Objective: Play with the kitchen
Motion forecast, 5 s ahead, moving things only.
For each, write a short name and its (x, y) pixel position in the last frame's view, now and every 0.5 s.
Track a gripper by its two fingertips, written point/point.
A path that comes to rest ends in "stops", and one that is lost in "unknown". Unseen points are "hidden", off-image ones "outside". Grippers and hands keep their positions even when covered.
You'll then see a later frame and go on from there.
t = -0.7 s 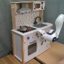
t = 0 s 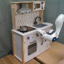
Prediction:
gripper: (37, 34)/(37, 34) (37, 34)/(37, 34) (37, 34)/(37, 34) (37, 34)/(37, 34) (37, 34)/(37, 34) (37, 34)/(37, 34) (37, 34)/(37, 34) (37, 34)/(37, 34) (37, 34)/(37, 34) (35, 35)/(39, 33) (35, 35)/(39, 34)

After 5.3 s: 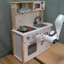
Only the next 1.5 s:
gripper: (36, 35)/(39, 34) (37, 35)/(40, 35) (38, 35)/(42, 35) (39, 36)/(43, 35)

